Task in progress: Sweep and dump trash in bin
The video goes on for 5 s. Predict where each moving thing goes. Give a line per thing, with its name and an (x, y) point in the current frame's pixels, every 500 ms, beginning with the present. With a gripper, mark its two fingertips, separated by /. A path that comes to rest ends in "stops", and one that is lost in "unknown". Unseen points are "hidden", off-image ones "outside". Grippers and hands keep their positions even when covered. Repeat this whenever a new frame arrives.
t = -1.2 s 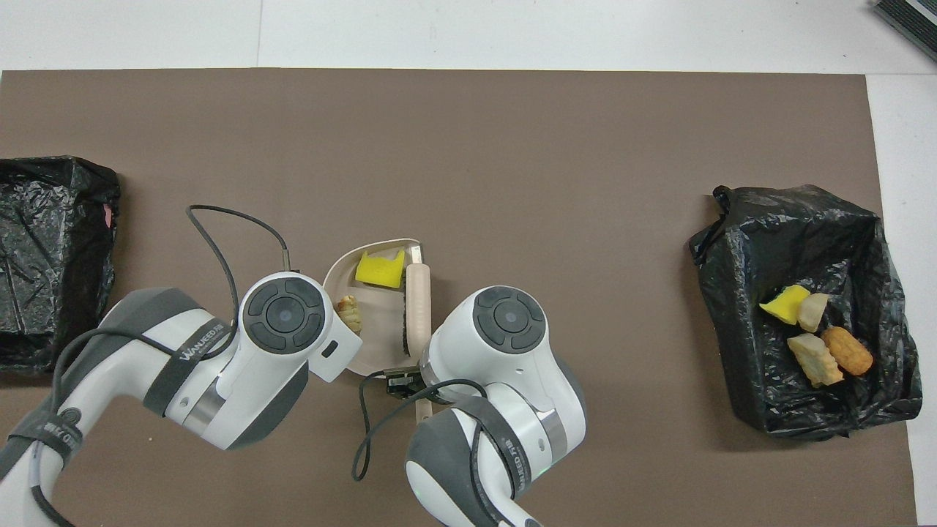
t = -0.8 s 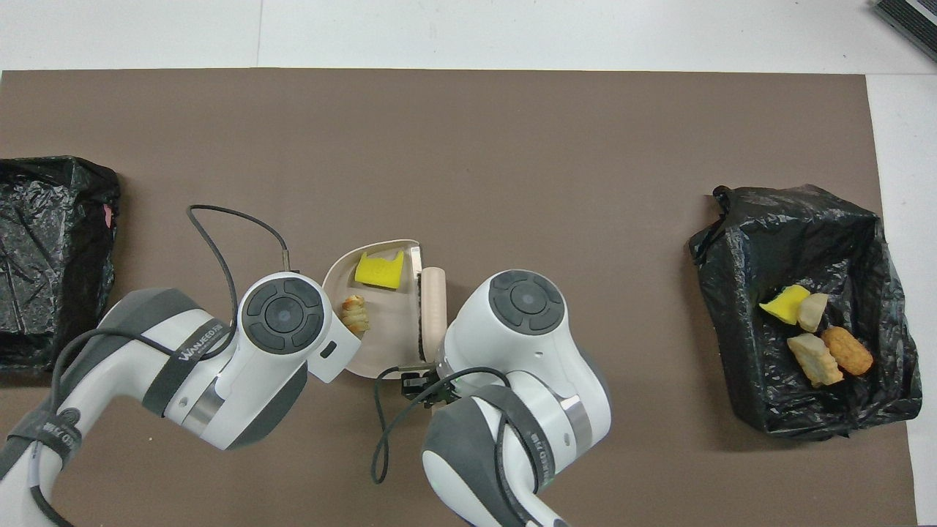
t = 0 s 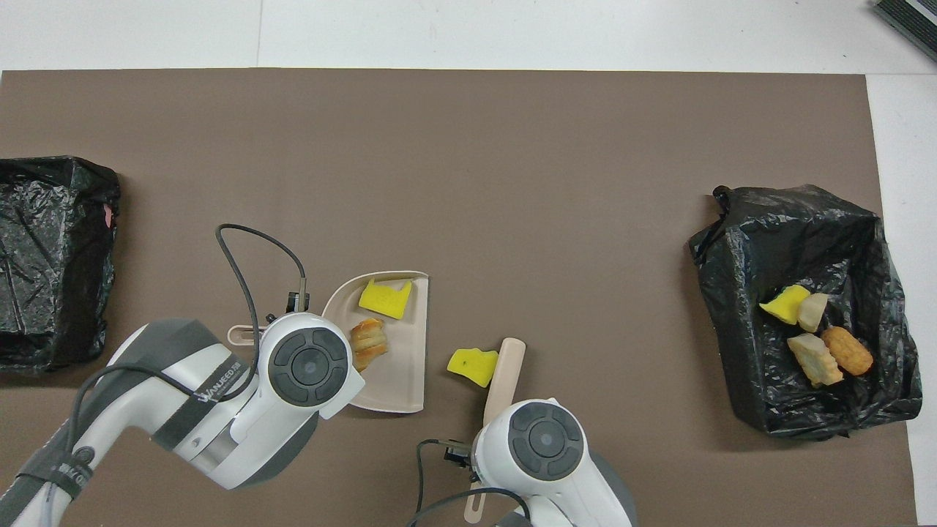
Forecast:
beige dustpan: (340, 341) (323, 332) (294, 317) (150, 271) hidden hidden hidden hidden hidden (59, 237) (199, 217)
beige hand brush: (493, 430) (464, 423) (413, 409) (407, 435) (402, 449) stops
yellow sponge piece: (385, 297) (367, 289) (335, 276) (195, 225) hidden hidden hidden hidden hidden hidden hidden
yellow sponge piece: (473, 366) (429, 353) (351, 330) (212, 285) hidden hidden hidden hidden (12, 294) (12, 294) hidden
golden pastry piece: (366, 343) (348, 335) (316, 322) (179, 279) hidden hidden hidden hidden hidden (34, 228) hidden
robot's left gripper: (289, 345)/(291, 326) (275, 345)/(276, 326) (231, 321)/(233, 301) (91, 279)/(92, 257) outside outside outside outside outside outside (139, 267)/(125, 248)
robot's right gripper: (486, 466)/(472, 462) (411, 438)/(396, 435) (412, 449)/(397, 446) (421, 478)/(405, 479) (411, 511)/(395, 513) (418, 503)/(382, 506) (440, 468)/(377, 474) (530, 367)/(464, 382) (641, 277)/(575, 301) (791, 220)/(721, 242) (856, 213)/(779, 222)

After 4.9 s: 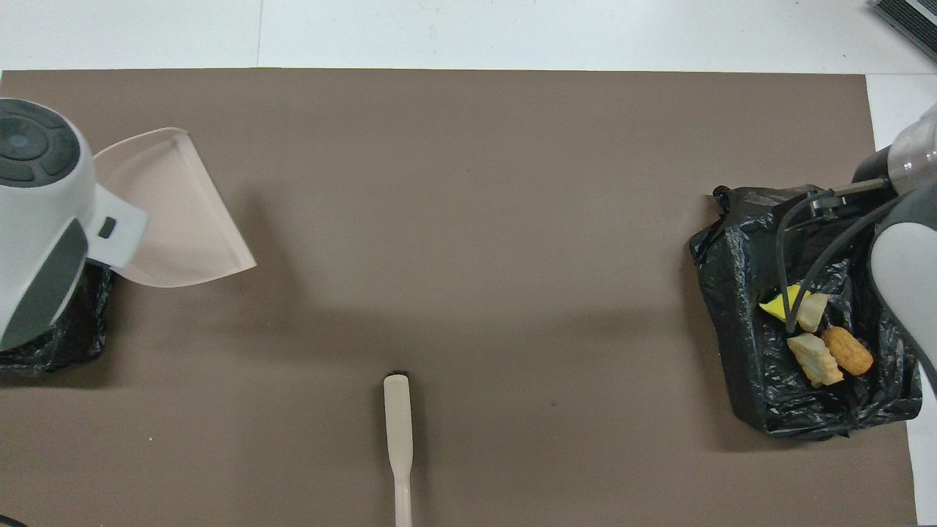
beige dustpan: (151, 218) (322, 214) (373, 214) (382, 213) (375, 211) (379, 214) (381, 220) stops
robot's left gripper: (63, 260)/(51, 238) (281, 279)/(263, 268) (356, 263)/(337, 258) (369, 263)/(349, 260) (374, 262)/(354, 261) (380, 263)/(361, 262) (386, 266)/(356, 264) (357, 237)/(296, 235) (210, 230)/(132, 225) (101, 230)/(13, 224) (101, 231)/(13, 223)
robot's right gripper: (855, 213)/(780, 224) (852, 213)/(774, 222) (855, 213)/(777, 222) (870, 215)/(792, 220) (901, 229)/(819, 232) stops

